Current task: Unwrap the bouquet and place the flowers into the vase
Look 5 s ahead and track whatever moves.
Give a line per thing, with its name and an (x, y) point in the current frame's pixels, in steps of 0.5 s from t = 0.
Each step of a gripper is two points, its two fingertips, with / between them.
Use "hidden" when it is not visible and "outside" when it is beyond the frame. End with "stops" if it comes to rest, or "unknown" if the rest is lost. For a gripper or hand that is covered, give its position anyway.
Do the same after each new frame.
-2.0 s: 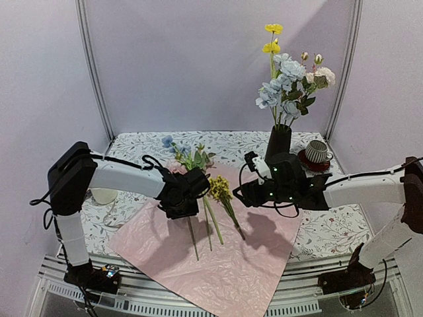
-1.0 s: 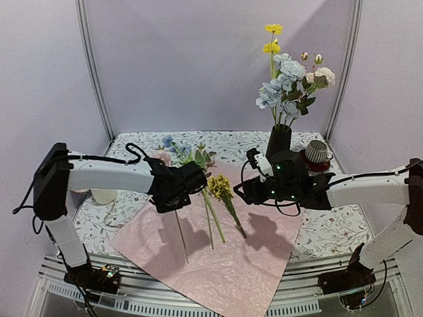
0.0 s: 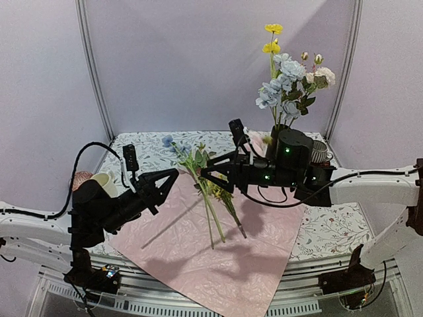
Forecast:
pink peony stem: (219, 183) (239, 228) (242, 234) (242, 234) (242, 234) (242, 235) (244, 232) (241, 213) (238, 183) (235, 154) (233, 145)
robot's left gripper: (177, 171)/(178, 172) (196, 164)/(206, 171) (206, 220)/(215, 234) (220, 239)/(225, 248) (219, 241)/(224, 250) (220, 244)/(224, 251) (221, 246)/(221, 246) (221, 231)/(221, 231) (220, 202)/(220, 202) (223, 185)/(223, 185) (224, 183)/(224, 183)
robot's right gripper: (202, 172)/(208, 164) (209, 176)/(216, 171) (252, 182)/(264, 180) (257, 187)/(269, 185) (258, 186)/(270, 184) (262, 182)/(273, 181) (263, 183)/(274, 181) (266, 177)/(277, 175) (255, 181)/(258, 174) (228, 181)/(232, 173) (226, 166)/(230, 160)

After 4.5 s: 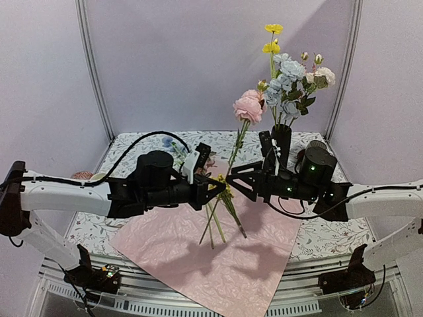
pink peony stem: (235, 152) (233, 145) (232, 138) (232, 135) (233, 135) (265, 117) (299, 78) (292, 63) (281, 52) (277, 55) (277, 76)
robot's left gripper: (224, 186)/(224, 186) (223, 183)/(223, 183) (222, 181)/(222, 181) (224, 182)/(224, 182) (223, 180)/(226, 186) (207, 172)/(219, 187) (200, 174)/(215, 187) (196, 176)/(211, 189) (190, 174)/(205, 187) stops
robot's right gripper: (227, 180)/(231, 172) (226, 165)/(230, 160) (228, 163)/(232, 159) (225, 158)/(226, 156) (224, 160)/(225, 159) (249, 148)/(250, 147) (289, 104)/(292, 103) (288, 84)/(290, 84) (279, 72)/(281, 72) (274, 74)/(277, 73) (274, 92)/(276, 92)

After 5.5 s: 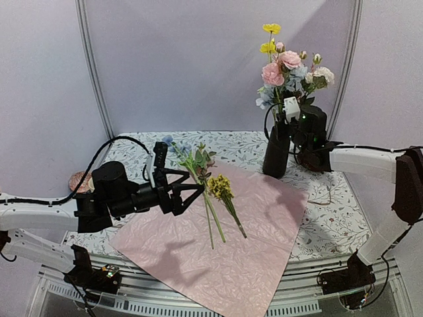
pink peony stem: (278, 99) (278, 107) (275, 110) (273, 112) stops
robot's left gripper: (188, 174)/(203, 187) (188, 175)/(203, 188) (188, 175)/(203, 188) (183, 183)/(202, 186) (176, 190)/(196, 186) (173, 190)/(191, 186) (186, 194)/(196, 189) (193, 189)/(200, 185) (197, 189)/(202, 186) (198, 185)/(200, 183) (194, 181)/(194, 181)
robot's right gripper: (277, 115)/(279, 115) (275, 126)/(278, 126) (276, 130)/(286, 127) (271, 143)/(283, 140) (242, 181)/(252, 176) (223, 208)/(233, 203) (223, 203)/(233, 198) (234, 195)/(246, 190) (240, 196)/(252, 192) (242, 193)/(253, 189) (242, 193)/(254, 189)

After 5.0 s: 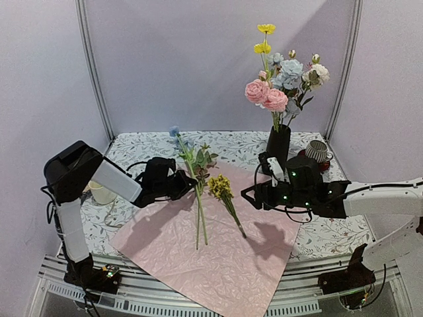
blue poppy stem: (192, 177) (190, 164) (199, 126) (208, 122) (217, 118) (257, 107) (318, 96) (344, 81) (339, 63) (333, 46) (326, 69)
robot's left gripper: (195, 182)/(195, 182) (194, 175)/(194, 174) (204, 165)/(204, 166) (208, 171)/(208, 171) (211, 173)/(213, 175) (197, 163)/(213, 181) (180, 168)/(198, 183) (168, 177)/(189, 183) (171, 180)/(192, 185) stops
robot's right gripper: (242, 193)/(254, 189) (238, 195)/(249, 191) (220, 162)/(227, 158) (205, 152)/(209, 147) (206, 149)/(207, 149) (247, 141)/(248, 140) (305, 123)/(306, 123) (333, 103)/(334, 103) (330, 68)/(331, 68) (322, 55)/(324, 55) (321, 75)/(322, 75)

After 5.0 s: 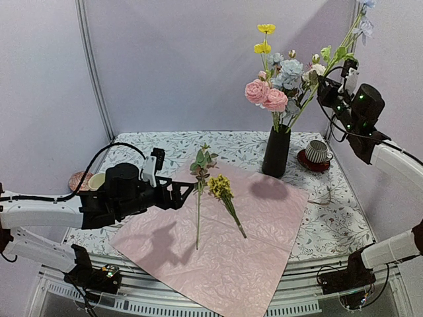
pink peony stem: (272, 114) (272, 114) (281, 119) (275, 118) stops
blue poppy stem: (325, 71) (317, 94) (313, 102) (313, 104) (314, 105) stops
pale pink rose stem: (201, 188) (201, 188) (200, 188) (200, 188) (200, 188) (200, 188) (200, 188) (184, 174) (173, 153) (183, 140) (201, 132)
robot's left gripper: (171, 181)/(192, 186) (171, 180)/(192, 185) (171, 180)/(192, 185) (171, 180)/(192, 186) (178, 189)/(198, 192) (189, 194)/(205, 194) (192, 202)/(202, 202) (183, 191)/(184, 191) (172, 172)/(172, 172) (188, 166)/(189, 166) (202, 170)/(203, 171)
robot's right gripper: (320, 77)/(321, 78) (307, 104)/(308, 105) (302, 118)/(305, 118) (300, 119)/(307, 121) (295, 129)/(303, 130) (287, 165)/(293, 165) (286, 171)/(292, 171) (285, 172)/(290, 172) (272, 170)/(276, 167) (239, 186)/(241, 178) (214, 184)/(216, 174)

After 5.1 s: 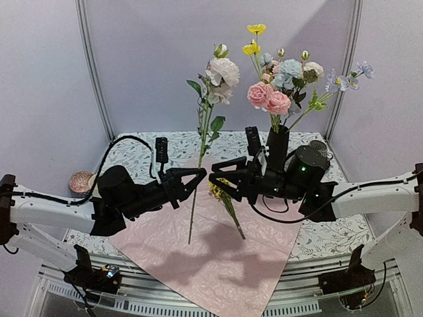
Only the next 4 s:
pale pink rose stem: (206, 129) (212, 128) (226, 124) (305, 101) (336, 80) (328, 78) (320, 76) (305, 97) (296, 118)
robot's left gripper: (205, 172)/(206, 172) (211, 178)/(211, 179) (211, 177)/(216, 188) (196, 174)/(210, 189) (193, 178)/(210, 192) stops
robot's right gripper: (209, 178)/(212, 169) (205, 166)/(208, 160) (209, 160)/(210, 159) (288, 125)/(290, 125) (320, 100)/(322, 100) (316, 83)/(318, 83) (310, 86)/(312, 86) (295, 113)/(297, 113) (284, 127)/(292, 128)

